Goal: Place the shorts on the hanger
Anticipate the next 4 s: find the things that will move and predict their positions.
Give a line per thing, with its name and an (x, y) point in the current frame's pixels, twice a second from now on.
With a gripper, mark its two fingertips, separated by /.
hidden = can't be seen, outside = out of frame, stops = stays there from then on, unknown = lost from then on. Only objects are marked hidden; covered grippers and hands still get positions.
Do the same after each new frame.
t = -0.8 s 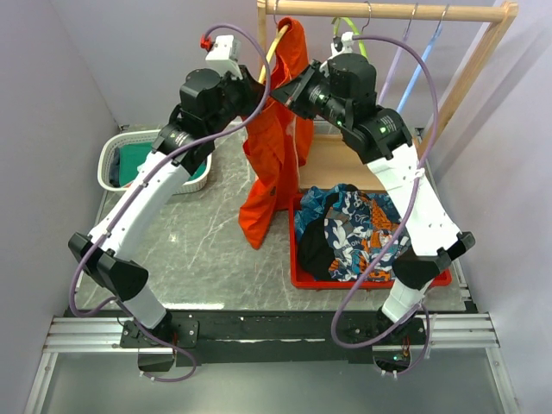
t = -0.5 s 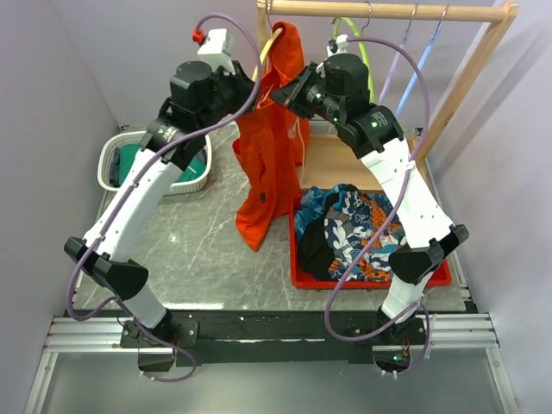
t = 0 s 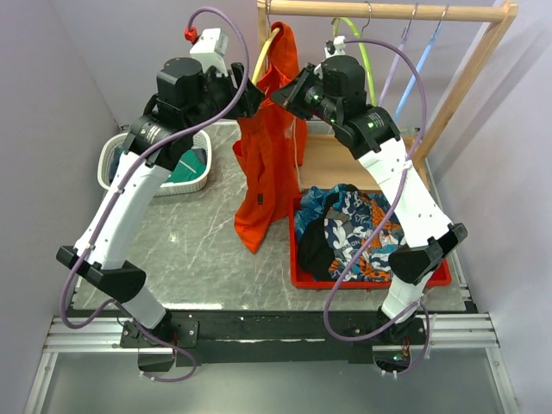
yellow hanger: (267, 64) (267, 65) (267, 66) (270, 65) (278, 65) stops
robot's left gripper: (243, 94)/(263, 95) (217, 115)/(236, 116) (233, 123)/(248, 123) (244, 115)/(247, 115) (242, 106)/(251, 107) (243, 92)/(261, 94) (220, 82)/(254, 83) (197, 135)/(228, 132) (217, 226)/(243, 226)
robot's right gripper: (273, 96)/(273, 96) (270, 88)/(270, 88) (268, 88)/(268, 88) (268, 87)/(268, 87) (267, 88)/(267, 88) (266, 93)/(267, 94) (266, 83)/(283, 92) (284, 132)/(308, 140) (285, 217)/(310, 216)

